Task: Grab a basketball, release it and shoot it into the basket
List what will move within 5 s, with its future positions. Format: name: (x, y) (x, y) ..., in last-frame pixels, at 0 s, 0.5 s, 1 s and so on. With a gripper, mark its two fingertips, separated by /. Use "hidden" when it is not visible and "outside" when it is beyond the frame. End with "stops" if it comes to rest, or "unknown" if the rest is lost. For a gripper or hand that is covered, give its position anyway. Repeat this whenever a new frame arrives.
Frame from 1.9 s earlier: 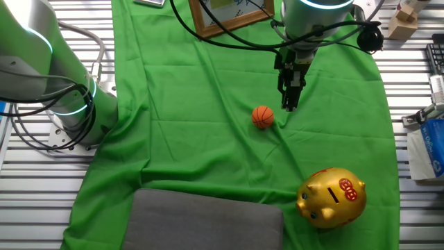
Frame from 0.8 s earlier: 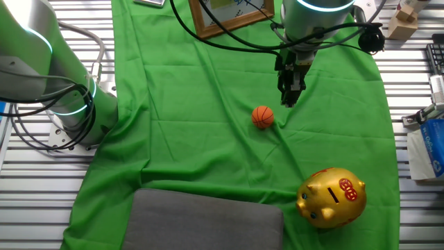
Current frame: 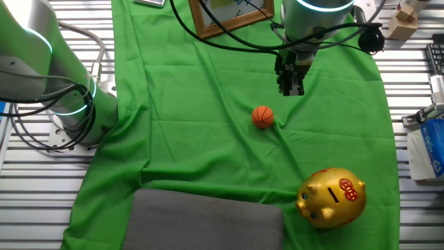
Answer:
gripper: (283, 90)/(283, 91) (283, 90)/(283, 90) (283, 90)/(283, 90) (283, 90)/(283, 90) (283, 90)/(283, 90) (284, 93)/(284, 93) (286, 94)/(286, 94) (288, 98)/(288, 98) stops

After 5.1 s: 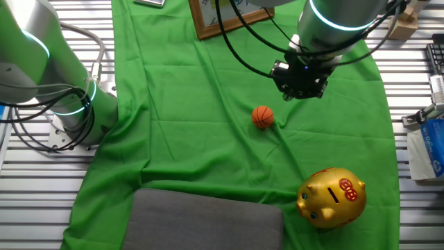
gripper: (288, 98)/(288, 98) (286, 98)/(286, 98) (287, 98)/(287, 98) (286, 98)/(286, 98) (286, 98)/(286, 98) (281, 97)/(283, 98) (265, 95)/(277, 101) (261, 96)/(281, 107) (260, 99)/(280, 109) (262, 100)/(285, 110) (263, 98)/(297, 113)

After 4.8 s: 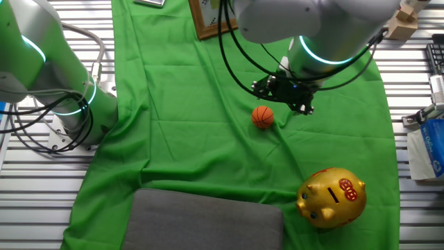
gripper: (262, 99)/(292, 112) (264, 97)/(298, 113) (263, 97)/(298, 112) (265, 99)/(294, 113) (264, 97)/(296, 113) (258, 97)/(292, 112) (249, 101)/(283, 115) (249, 106)/(282, 120) (251, 112)/(277, 123) (253, 113)/(274, 123) (257, 114)/(272, 122)

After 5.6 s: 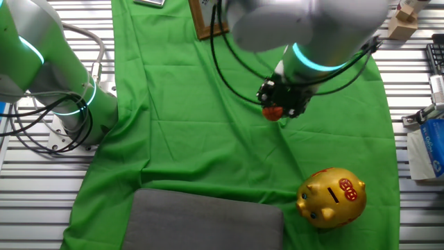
small orange basketball: (273, 110) (289, 101) (301, 94) (300, 94) (299, 94) (299, 94) (300, 94) (300, 94) (299, 94) (299, 83) (295, 53)
gripper: (265, 108)/(280, 116) (282, 97)/(298, 106) (292, 91)/(308, 100) (292, 91)/(308, 99) (291, 91)/(307, 100) (292, 90)/(307, 100) (292, 90)/(307, 101) (291, 90)/(307, 100) (292, 90)/(307, 101) (292, 77)/(307, 88) (287, 47)/(301, 59)

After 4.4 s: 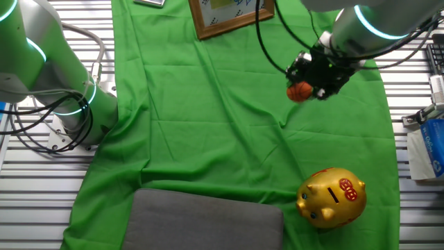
small orange basketball: (300, 90) (296, 56) (295, 41) (294, 39) (294, 38) (294, 38) (294, 38) (294, 38) (292, 36) (284, 25) (271, 7)
gripper: (292, 84)/(307, 95) (288, 51)/(302, 62) (287, 36)/(301, 48) (286, 34)/(300, 45) (286, 34)/(300, 45) (286, 34)/(301, 45) (286, 34)/(301, 44) (286, 34)/(301, 44) (285, 34)/(301, 44) (274, 18)/(290, 29) outside/(276, 8)

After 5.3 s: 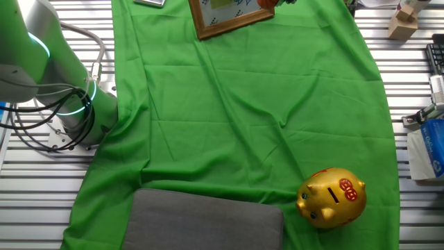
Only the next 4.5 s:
gripper: outside/(275, 3) outside/(276, 3) outside/(276, 3) outside/(276, 3) outside outside outside outside outside outside

